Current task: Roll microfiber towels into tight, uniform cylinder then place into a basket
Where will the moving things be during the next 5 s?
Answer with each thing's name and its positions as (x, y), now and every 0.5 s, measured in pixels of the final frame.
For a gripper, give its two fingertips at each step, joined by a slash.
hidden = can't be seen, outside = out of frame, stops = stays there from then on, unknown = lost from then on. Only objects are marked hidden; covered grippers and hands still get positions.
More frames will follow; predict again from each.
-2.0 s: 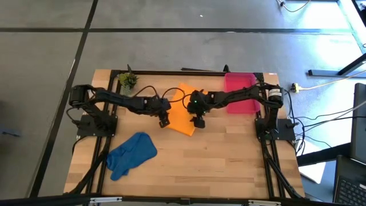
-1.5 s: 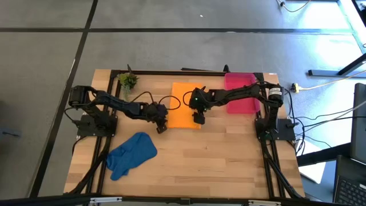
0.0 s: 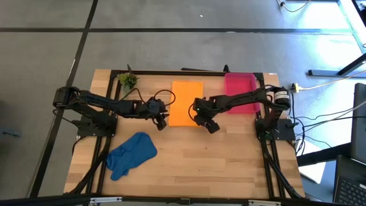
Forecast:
orange microfiber towel: (186, 104) (187, 104) (187, 103) (188, 99) (188, 96) (189, 95) (190, 94) (190, 94) (191, 94) (191, 95) (191, 97)
robot's left gripper: (168, 111)/(170, 115) (168, 111)/(170, 114) (168, 111)/(170, 114) (168, 111)/(169, 115) (168, 111)/(169, 115) (168, 111)/(169, 115) (168, 111)/(169, 114) (168, 111)/(169, 114) (173, 96)/(175, 99) (181, 96)/(183, 99) (174, 108)/(176, 110)
robot's right gripper: (202, 126)/(198, 119) (201, 123)/(199, 121) (197, 119)/(196, 119) (195, 102)/(195, 102) (199, 96)/(199, 96) (199, 89)/(199, 89) (203, 94)/(203, 93) (201, 93)/(203, 91) (198, 89)/(200, 83) (200, 101)/(201, 96) (202, 104)/(202, 99)

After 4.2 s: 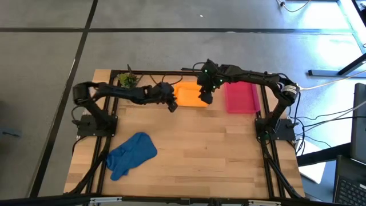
orange microfiber towel: (191, 94) (191, 95) (191, 102) (190, 111) stops
robot's left gripper: (176, 96)/(178, 98) (180, 101)/(181, 103) (173, 116)/(174, 119) (174, 116)/(175, 119) (174, 114)/(175, 117) (172, 114)/(173, 117) (173, 115)/(173, 120) stops
robot's right gripper: (199, 97)/(200, 92) (201, 103)/(202, 98) (203, 108)/(203, 103) (205, 119)/(204, 114) (202, 124)/(201, 118) (202, 121)/(202, 115) (199, 125)/(199, 118) (195, 129)/(195, 123) (197, 132)/(197, 125) (196, 131)/(196, 124) (198, 128)/(198, 122)

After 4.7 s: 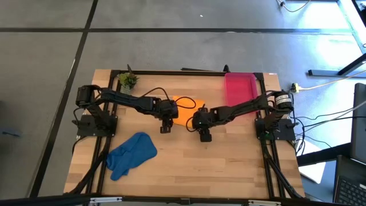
orange microfiber towel: (188, 113) (188, 112) (188, 112) (189, 112) (189, 112) (190, 111) (190, 110) (190, 109) (190, 109) (190, 109) (193, 106)
robot's left gripper: (174, 117)/(174, 122) (174, 117)/(174, 122) (174, 117)/(174, 122) (173, 116)/(173, 121) (172, 113)/(173, 117) (173, 116)/(174, 121) (173, 116)/(173, 120) (174, 116)/(174, 121) (175, 116)/(175, 121) (175, 116)/(175, 121) (179, 111)/(180, 115)
robot's right gripper: (197, 130)/(197, 124) (198, 128)/(198, 123) (197, 125)/(197, 125) (197, 125)/(197, 125) (197, 125)/(197, 125) (196, 125)/(196, 125) (199, 121)/(199, 121) (199, 113)/(199, 113) (200, 112)/(200, 112) (201, 109)/(201, 109) (201, 109)/(201, 109)

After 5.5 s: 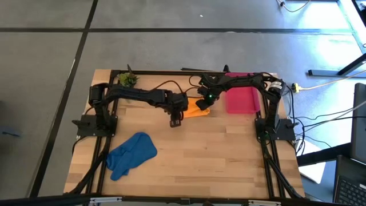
orange microfiber towel: (193, 106) (194, 106) (195, 105) (195, 105) (196, 104) (196, 103) (196, 103) (196, 102) (196, 102) (197, 111) (197, 113)
robot's left gripper: (180, 112)/(181, 116) (179, 113)/(180, 117) (180, 114)/(180, 114) (180, 103)/(180, 103) (181, 103)/(181, 103) (182, 101)/(182, 101) (180, 103)/(180, 103) (181, 104)/(181, 104) (181, 104)/(181, 104) (180, 112)/(180, 112) (180, 114)/(180, 114)
robot's right gripper: (201, 109)/(201, 109) (201, 109)/(201, 109) (201, 109)/(201, 109) (202, 109)/(202, 109) (202, 110)/(202, 109) (202, 110)/(202, 110) (202, 110)/(202, 110) (202, 106)/(204, 104) (202, 101)/(204, 98) (206, 118)/(206, 114) (205, 126)/(205, 121)

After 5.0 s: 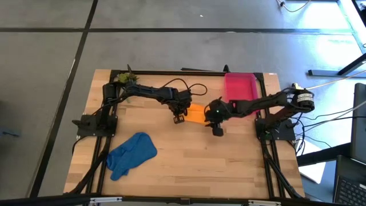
robot's right gripper: (205, 126)/(205, 121) (204, 124)/(204, 120) (205, 121)/(205, 120) (203, 125)/(203, 124) (205, 118)/(205, 118) (206, 112)/(206, 112) (204, 116)/(204, 116) (204, 115)/(204, 115) (207, 117)/(207, 117) stops

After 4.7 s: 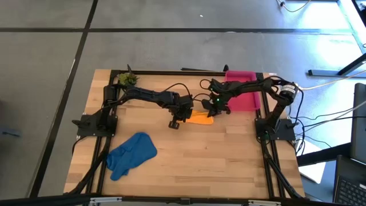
robot's left gripper: (182, 119)/(182, 119) (182, 119)/(182, 119) (183, 119)/(182, 119) (183, 115)/(182, 117) (183, 108)/(182, 110) (184, 115)/(183, 118) (183, 116)/(183, 118) (183, 116)/(183, 116) (182, 113)/(182, 113) (185, 107)/(185, 107) (184, 108)/(184, 108)

